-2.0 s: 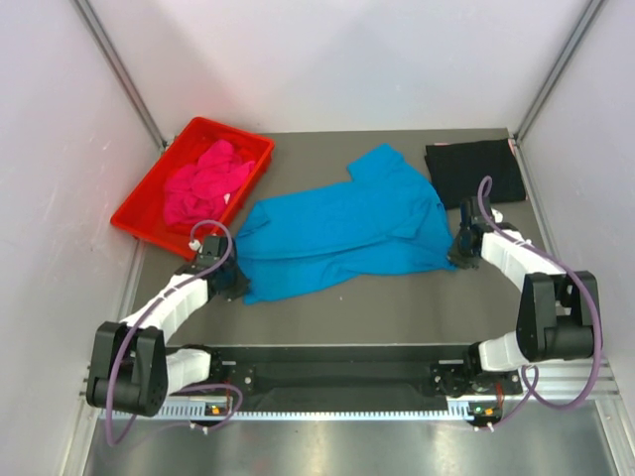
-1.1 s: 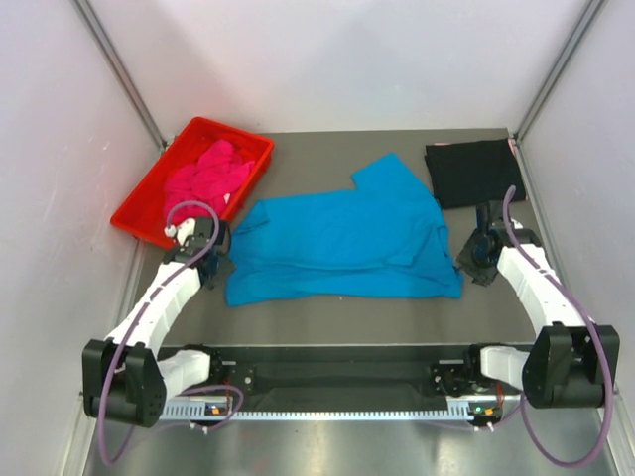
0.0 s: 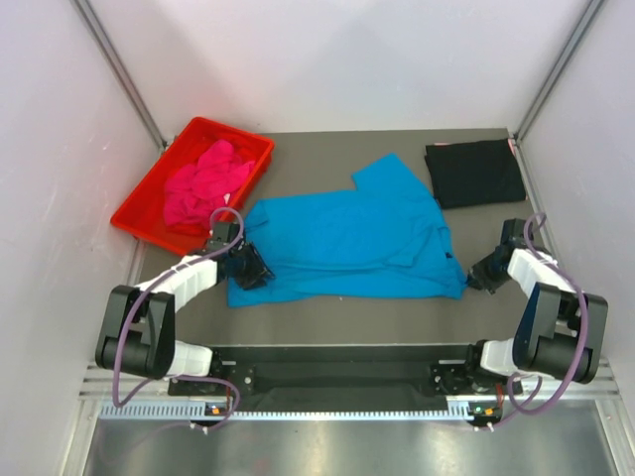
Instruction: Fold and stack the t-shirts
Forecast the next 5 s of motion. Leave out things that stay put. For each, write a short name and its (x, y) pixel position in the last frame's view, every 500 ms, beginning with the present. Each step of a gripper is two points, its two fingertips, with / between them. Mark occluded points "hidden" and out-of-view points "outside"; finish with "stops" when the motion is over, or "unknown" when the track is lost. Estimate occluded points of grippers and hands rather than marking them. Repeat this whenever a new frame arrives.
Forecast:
robot's left gripper: (265, 283)/(273, 277) (261, 282)/(269, 276) (262, 271)/(270, 266) (262, 276)/(270, 270) (262, 280)/(270, 274) (261, 279)/(269, 273) (260, 277)/(267, 272) (243, 278)/(252, 272) (258, 268)/(267, 263) (238, 282)/(247, 275) (224, 290)/(232, 283)
robot's right gripper: (470, 284)/(470, 284) (477, 280)/(484, 288) (459, 301)/(462, 313) (466, 299)/(467, 311) (462, 293)/(461, 304) (465, 302)/(465, 302) (483, 305)/(483, 305) (498, 285)/(499, 289) (447, 263)/(450, 266) (456, 281)/(457, 283) (457, 272)/(461, 278)

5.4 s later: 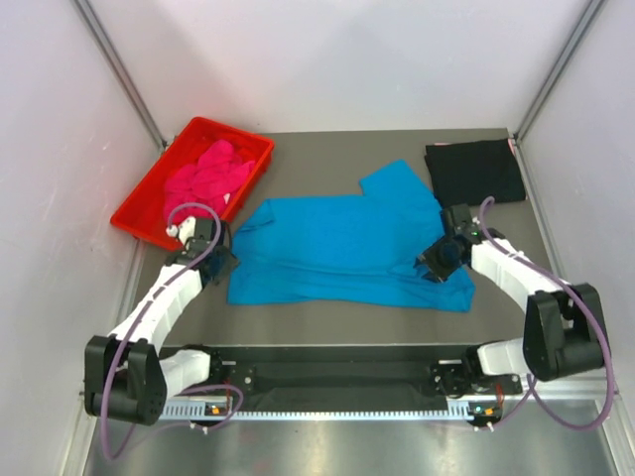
blue t-shirt: (356, 247) (356, 247) (356, 247) (356, 247) (356, 247) (356, 247) (356, 247) (357, 249) (372, 256) (375, 259) (376, 260)
robot's left gripper: (225, 274)/(233, 266) (227, 265)/(235, 258) (224, 269)/(235, 260) (220, 285)/(231, 275) (227, 269)/(239, 260) (222, 279)/(235, 271) (229, 287)/(229, 287) (229, 296)/(233, 292) (224, 293)/(234, 284) (237, 261)/(247, 254) (242, 290)/(253, 283)
robot's right gripper: (417, 267)/(423, 275) (412, 269)/(412, 270) (404, 257)/(404, 257) (402, 254)/(402, 254) (392, 244)/(396, 246) (427, 234)/(433, 238) (448, 249)/(452, 251) (458, 261)/(458, 261) (478, 273)/(478, 273) (478, 280)/(481, 283) (363, 221)/(371, 220)

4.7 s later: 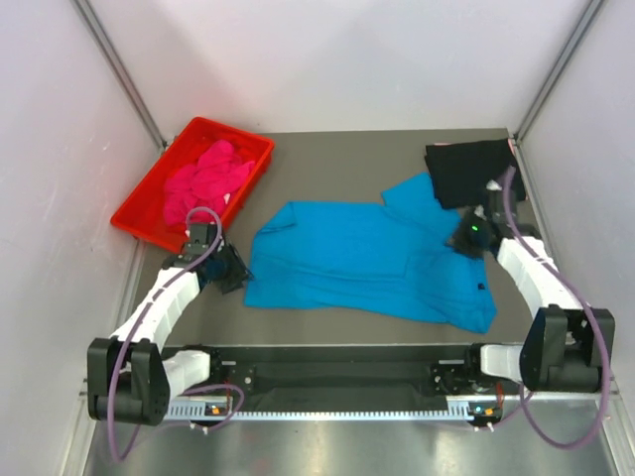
robot's left gripper: (244, 284)/(253, 278) (231, 281)/(241, 274) (229, 275)/(238, 267) (242, 294)/(250, 288) (246, 292)/(248, 291) (248, 297)/(248, 297) (242, 302)/(243, 301) (227, 283)/(230, 280) (260, 273)/(263, 270) (252, 282)/(255, 279) (234, 260)/(239, 257)
robot's right gripper: (445, 244)/(453, 249) (304, 231)/(312, 227) (258, 247)/(266, 241) (259, 260)/(265, 255) (253, 261)/(255, 260) (249, 260)/(249, 260) (249, 265)/(252, 263) (263, 239)/(277, 233) (393, 245)/(403, 248) (438, 275)/(446, 279) (438, 275)/(447, 279)

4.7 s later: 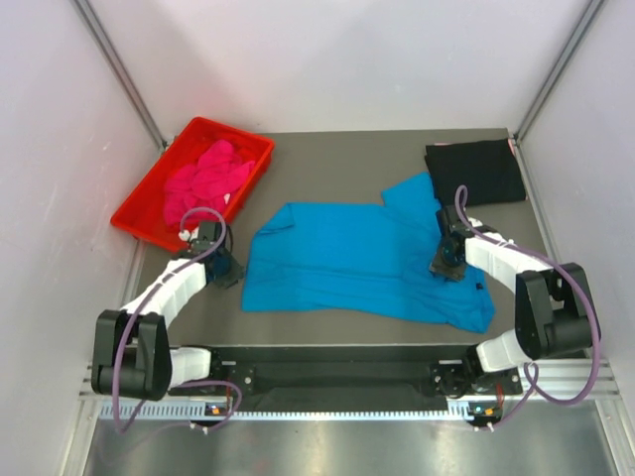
robot's left gripper: (237, 280)/(241, 277) (244, 242)/(252, 238) (284, 216)/(295, 217) (286, 219)/(297, 222) (284, 219)/(284, 219) (269, 208)/(269, 208) (266, 204)/(266, 204) (266, 206)/(266, 206) (265, 207)/(265, 207) (260, 206)/(260, 206) (260, 203)/(260, 203)
robot's right gripper: (438, 274)/(447, 278) (436, 269)/(448, 273) (420, 202)/(435, 207) (417, 202)/(434, 207) (414, 195)/(432, 201) (405, 185)/(422, 190) (413, 180)/(427, 187) (418, 168)/(429, 177) (425, 175)/(425, 175) (425, 176)/(425, 176) (424, 189)/(424, 189)

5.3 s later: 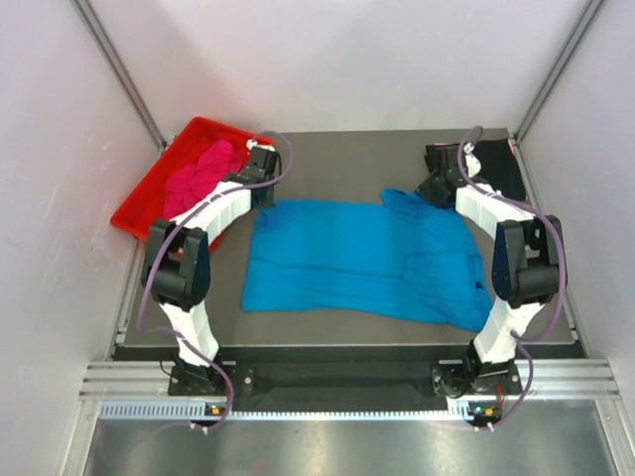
blue t-shirt: (373, 261) (373, 261) (373, 262) (373, 267) (372, 274) stops
robot's left gripper: (260, 205)/(260, 205) (259, 206)/(259, 206) (253, 206)/(253, 206) (247, 209)/(247, 209) (246, 219)/(246, 219) (251, 242)/(251, 242) (244, 236)/(253, 238) (257, 257)/(260, 257) (257, 246)/(263, 247) (255, 265)/(259, 265) (254, 236)/(260, 235)
robot's right gripper: (419, 194)/(419, 194) (428, 191)/(428, 191) (456, 195)/(456, 195) (471, 214)/(471, 214) (478, 241)/(478, 241) (473, 269)/(473, 269) (464, 269)/(472, 275) (431, 253)/(436, 255) (441, 265)/(446, 268) (452, 270)/(457, 273) (454, 267)/(460, 270)

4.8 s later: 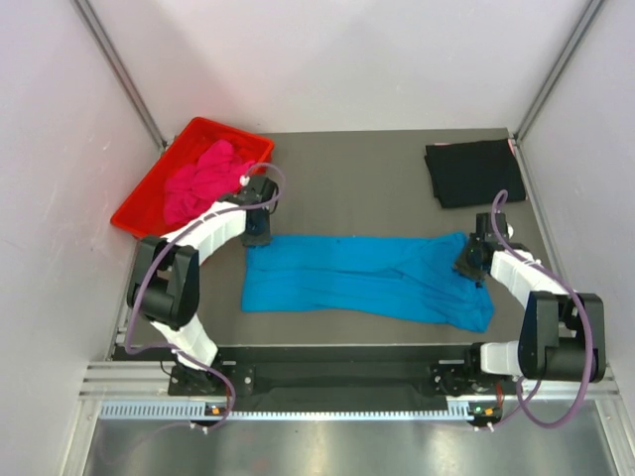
robot's left gripper: (255, 247)/(261, 247) (266, 247)/(271, 246) (265, 222)/(271, 221) (280, 225)/(286, 224) (284, 225)/(289, 223) (284, 224)/(290, 223) (285, 225)/(291, 223) (291, 227)/(296, 226) stops
robot's right gripper: (456, 270)/(461, 273) (448, 244)/(458, 249) (440, 240)/(452, 244) (408, 255)/(420, 257) (412, 258)/(414, 259) (415, 265)/(415, 265) (413, 282)/(417, 283) (420, 258)/(423, 259) (425, 272)/(426, 272) stops

